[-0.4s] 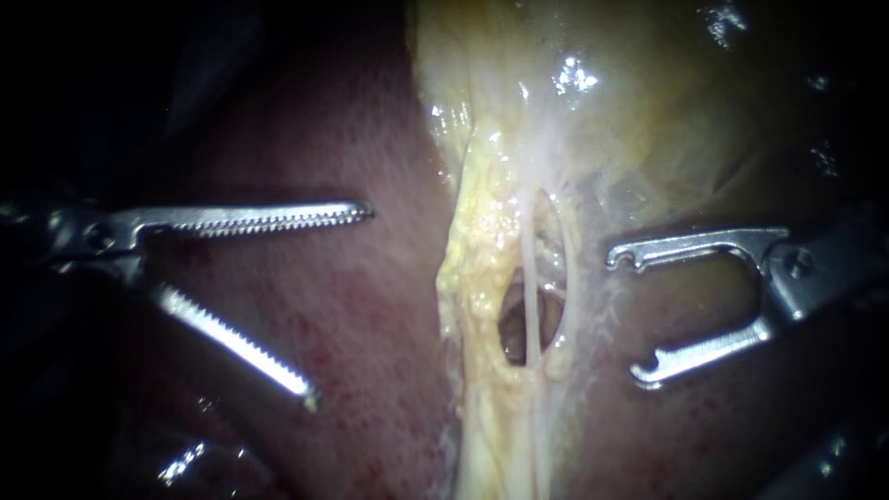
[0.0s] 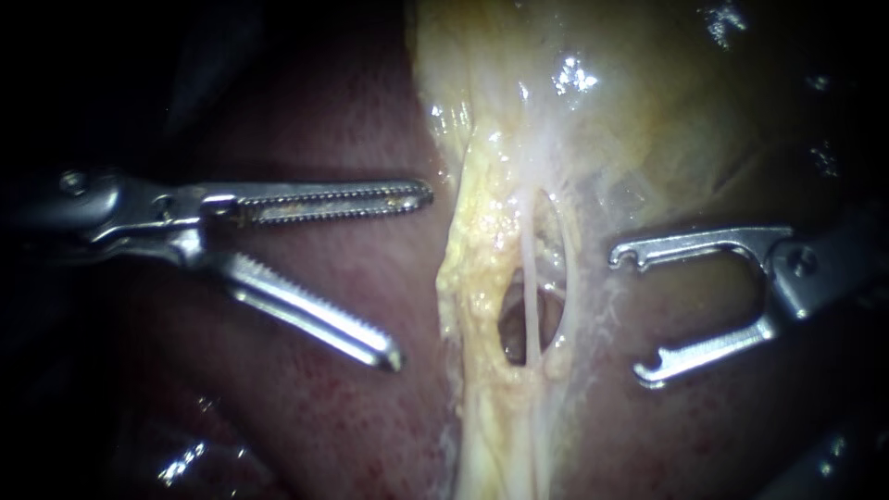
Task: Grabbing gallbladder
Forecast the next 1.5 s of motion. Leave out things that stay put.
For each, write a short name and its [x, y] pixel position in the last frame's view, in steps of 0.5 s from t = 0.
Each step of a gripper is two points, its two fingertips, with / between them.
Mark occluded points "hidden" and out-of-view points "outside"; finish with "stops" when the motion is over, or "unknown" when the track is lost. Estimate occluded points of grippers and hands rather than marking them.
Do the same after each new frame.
left gripper: [431, 192]/[397, 362] [446, 209]/[435, 325] [464, 231]/[464, 299] [476, 242]/[477, 261]

